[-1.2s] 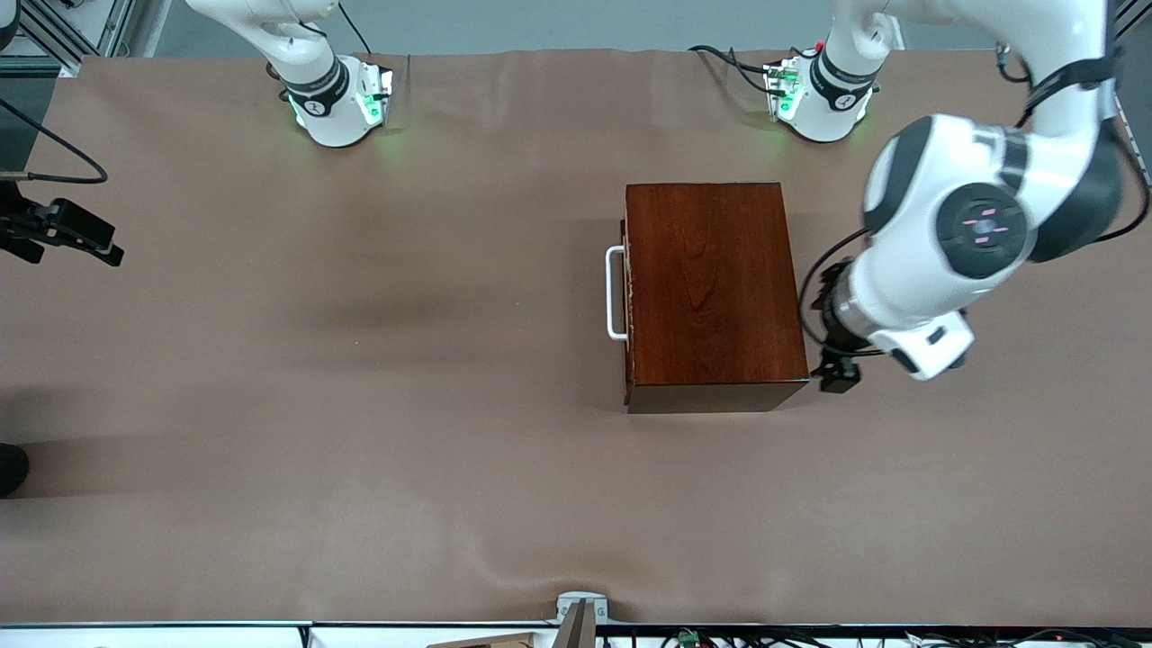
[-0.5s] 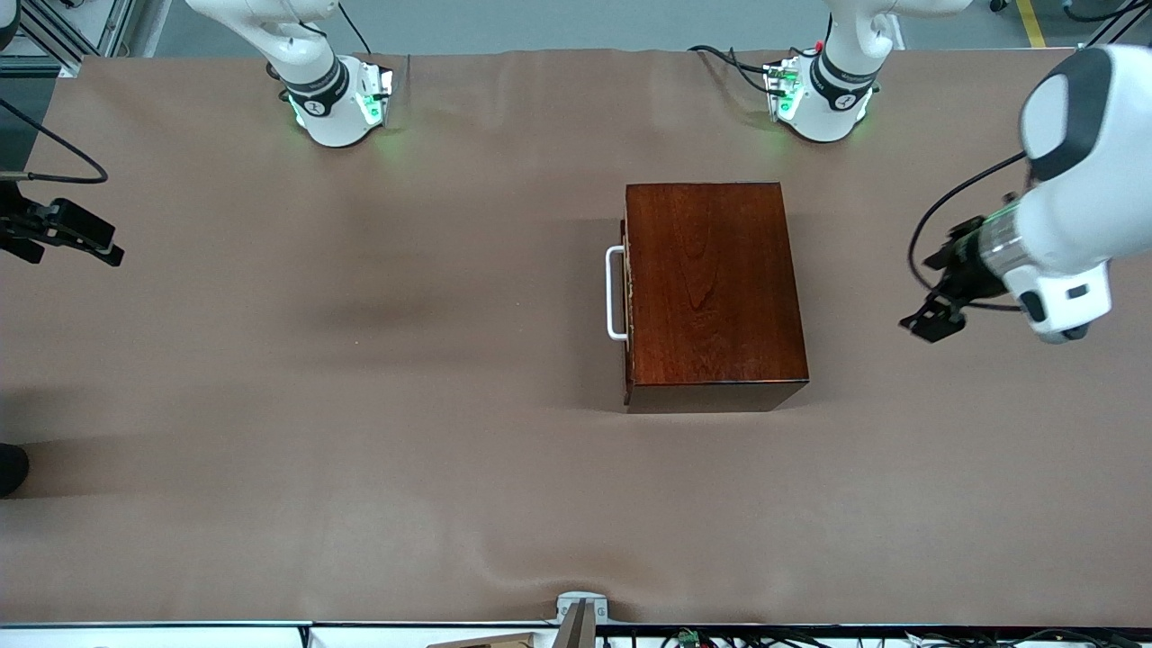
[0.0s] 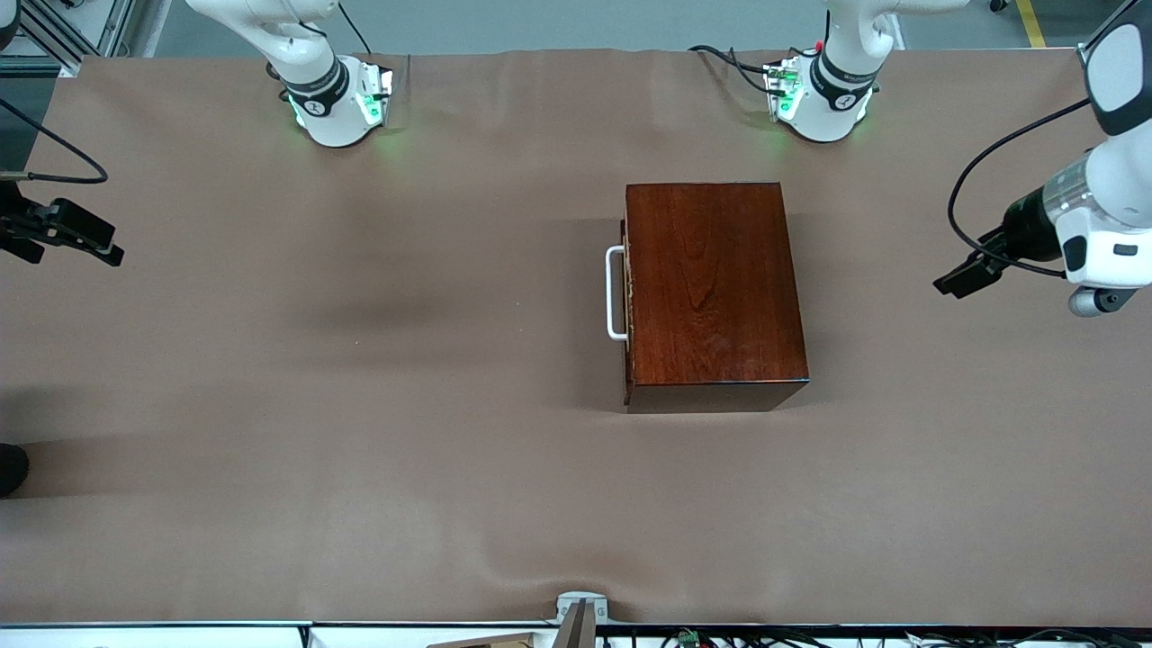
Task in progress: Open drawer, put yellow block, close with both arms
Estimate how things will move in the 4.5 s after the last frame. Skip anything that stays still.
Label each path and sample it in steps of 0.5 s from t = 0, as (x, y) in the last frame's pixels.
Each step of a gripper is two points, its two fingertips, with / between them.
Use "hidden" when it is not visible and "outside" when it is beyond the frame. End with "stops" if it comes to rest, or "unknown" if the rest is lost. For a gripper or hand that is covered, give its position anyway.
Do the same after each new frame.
robot's left gripper: (941, 287)/(982, 246) (952, 264)/(1008, 242) (970, 242)/(1037, 237) (991, 235)/(1069, 240) (992, 220)/(1071, 225) (995, 210)/(1073, 214) (993, 206)/(1071, 211) (1000, 215)/(1081, 220) stops

